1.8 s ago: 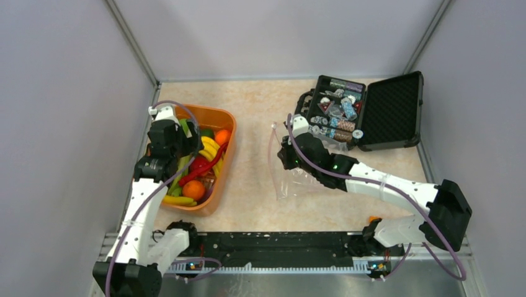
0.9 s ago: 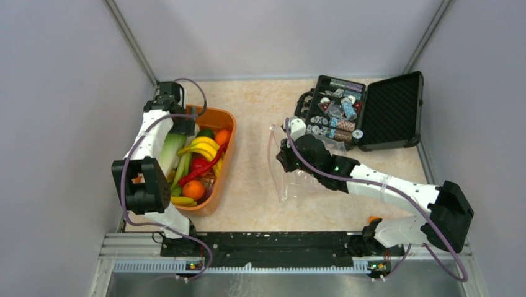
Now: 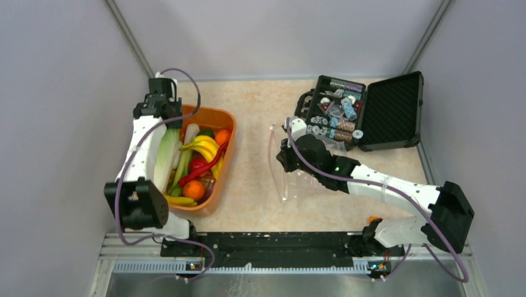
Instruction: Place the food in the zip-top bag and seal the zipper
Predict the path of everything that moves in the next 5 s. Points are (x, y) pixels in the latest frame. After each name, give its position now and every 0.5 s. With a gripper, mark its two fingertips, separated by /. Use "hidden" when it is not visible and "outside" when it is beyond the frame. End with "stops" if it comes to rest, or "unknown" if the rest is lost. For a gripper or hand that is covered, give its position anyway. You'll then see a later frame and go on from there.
green napa cabbage: (168, 153) (169, 139) (191, 129) (204, 123) (218, 123) (238, 129) (241, 130) (238, 130) (237, 124) (239, 124) (242, 125)
clear zip-top bag: (303, 164) (302, 163) (301, 162) (301, 162) (301, 162) (299, 160) (298, 158) stops
long red chili pepper: (205, 167) (205, 167) (203, 168) (210, 171) (216, 172) stops
orange bin of produce: (193, 160) (193, 160) (194, 161) (200, 162) stops
robot's left gripper: (165, 126)/(176, 126) (158, 116)/(169, 113) (182, 105)/(191, 103) (202, 102)/(206, 101) (200, 96)/(203, 98) (233, 108)/(234, 112) (233, 109)/(234, 113) (228, 110)/(231, 114) (229, 105)/(234, 108) (237, 104)/(242, 107) (233, 102)/(236, 105)
robot's right gripper: (277, 156)/(277, 156) (276, 155)/(276, 155) (275, 153)/(275, 153) (274, 152)/(274, 152) (274, 153)/(274, 153) (269, 152)/(269, 152) (267, 149)/(267, 149) (268, 148)/(268, 148) (268, 146)/(268, 146) (271, 146)/(271, 146) (273, 143)/(273, 143)

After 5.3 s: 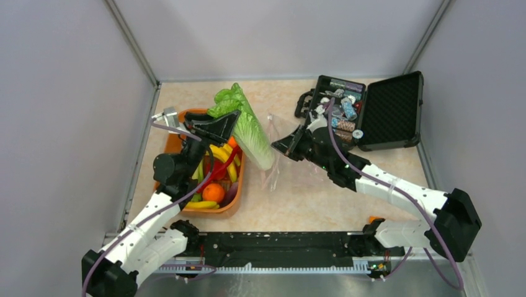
green napa cabbage: (244, 126) (250, 127) (250, 124) (250, 123) (258, 131) (259, 126) (257, 121) (252, 124) (252, 133) (252, 130) (252, 125)
clear zip-top bag: (298, 155) (296, 156) (296, 156) (293, 159) (290, 165) (298, 164) (305, 161) (308, 159) (309, 155) (306, 155) (300, 157)
robot's left gripper: (234, 106)/(238, 109) (244, 110)/(250, 113) (245, 105)/(251, 108) (244, 104)/(251, 107) (257, 112)/(265, 115) (259, 108)/(267, 112) (250, 100)/(258, 103) (248, 108)/(254, 110) (237, 116)/(241, 117) (237, 112)/(242, 113) (239, 110)/(245, 112)
robot's right gripper: (272, 143)/(272, 143) (271, 144)/(271, 144) (273, 146)/(273, 146) (271, 145)/(271, 145) (273, 145)/(273, 145) (284, 145)/(284, 145) (286, 145)/(286, 145) (284, 145)/(284, 145) (284, 142)/(284, 142) (283, 147)/(283, 147) (280, 147)/(280, 147)

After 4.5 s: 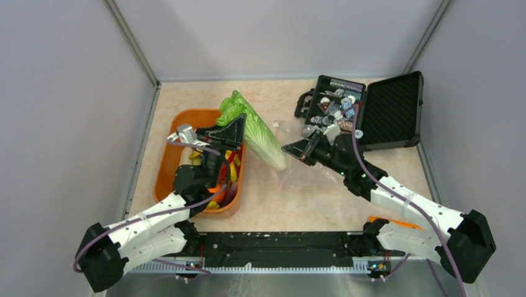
green napa cabbage: (252, 130) (252, 125) (250, 123) (254, 134) (263, 147) (269, 154) (270, 166) (272, 168) (274, 168) (273, 167) (274, 162)
clear zip-top bag: (306, 155) (299, 157) (294, 159) (293, 165) (296, 165) (302, 156) (309, 155) (310, 157) (310, 157) (310, 156) (309, 152)
robot's left gripper: (238, 113)/(243, 113) (239, 109)/(245, 111) (234, 108)/(239, 109) (240, 118)/(244, 119) (250, 126)/(254, 127) (241, 126)/(252, 130) (242, 128)/(263, 137) (237, 144)/(254, 162) (241, 157)/(253, 174) (248, 168)/(249, 170) (250, 164)/(250, 164)
robot's right gripper: (283, 147)/(283, 147) (280, 147)/(280, 147) (282, 141)/(282, 141) (282, 135)/(282, 135) (282, 137)/(282, 137) (282, 137)/(282, 137) (281, 139)/(281, 139) (281, 143)/(281, 143) stops

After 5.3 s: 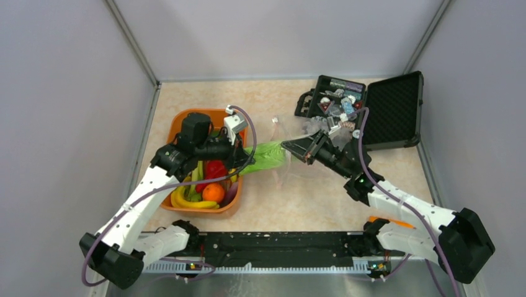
green napa cabbage: (277, 153) (286, 156) (294, 160) (299, 165) (297, 162) (298, 148) (304, 139) (306, 160) (301, 167) stops
clear zip-top bag: (308, 149) (304, 154) (302, 159) (301, 163) (300, 164) (304, 151) (305, 144) (300, 157) (298, 162) stops
robot's left gripper: (254, 160)/(254, 160) (264, 157)/(264, 157) (269, 156)/(269, 156) (274, 166)/(274, 166) (273, 164)/(273, 164) (278, 153)/(278, 153) (287, 148)/(287, 148) (276, 153)/(289, 158) (261, 146)/(278, 155) (254, 151)/(264, 154) (264, 162)/(266, 162)

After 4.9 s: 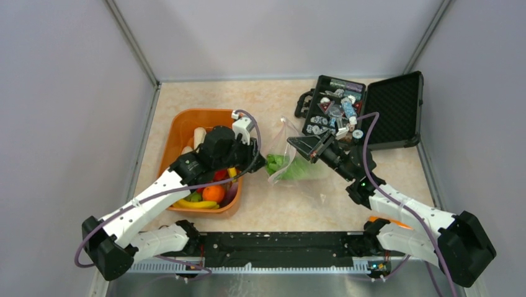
green napa cabbage: (300, 168) (299, 169) (285, 169) stops
clear zip-top bag: (298, 163) (299, 163) (289, 158) stops
long red chili pepper: (219, 171) (219, 171) (219, 171) (219, 171) (219, 171) (219, 171) (219, 171) (219, 171) (220, 171) (219, 166) (217, 149)
robot's left gripper: (262, 161)/(266, 162) (265, 159)/(265, 159) (264, 139)/(264, 139) (236, 129)/(258, 138) (202, 141)/(225, 136) (194, 148)/(214, 139) (210, 153)/(227, 148) (225, 161)/(237, 161) (229, 160)/(230, 160) (227, 155)/(228, 155) (223, 138)/(223, 138)

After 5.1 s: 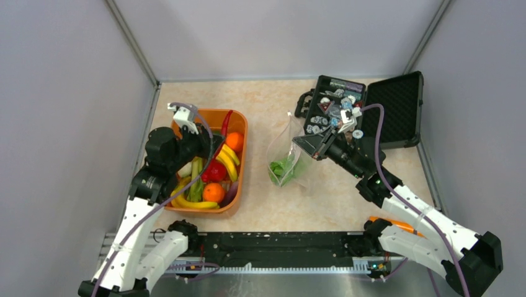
green napa cabbage: (285, 170) (285, 170) (285, 170) (286, 169) (283, 173) (279, 177) (278, 178) (278, 178) (278, 178) (281, 175) (284, 173)
clear zip-top bag: (289, 154) (289, 154) (289, 155) (289, 156) (283, 162) (278, 166) (278, 167) (278, 167) (277, 167) (280, 164) (286, 161)
long red chili pepper: (217, 146) (223, 140) (239, 150) (241, 165) (241, 169) (234, 175) (228, 181) (223, 182) (207, 178) (211, 160) (237, 158)
robot's left gripper: (223, 136)/(224, 136) (231, 127)/(231, 127) (251, 146)/(251, 146) (256, 160)/(257, 160) (253, 159)/(254, 160) (248, 165)/(260, 170) (242, 166)/(256, 172) (240, 169)/(243, 170) (222, 157)/(225, 158) (202, 131)/(205, 132) (236, 134)/(238, 136)
robot's right gripper: (294, 137)/(294, 137) (294, 137)/(294, 137) (293, 137)/(293, 137) (285, 138)/(285, 138) (272, 147)/(272, 147) (264, 153)/(264, 153) (261, 154)/(261, 154) (263, 155)/(263, 155) (263, 154)/(263, 154) (268, 150)/(268, 150) (272, 145)/(272, 145)

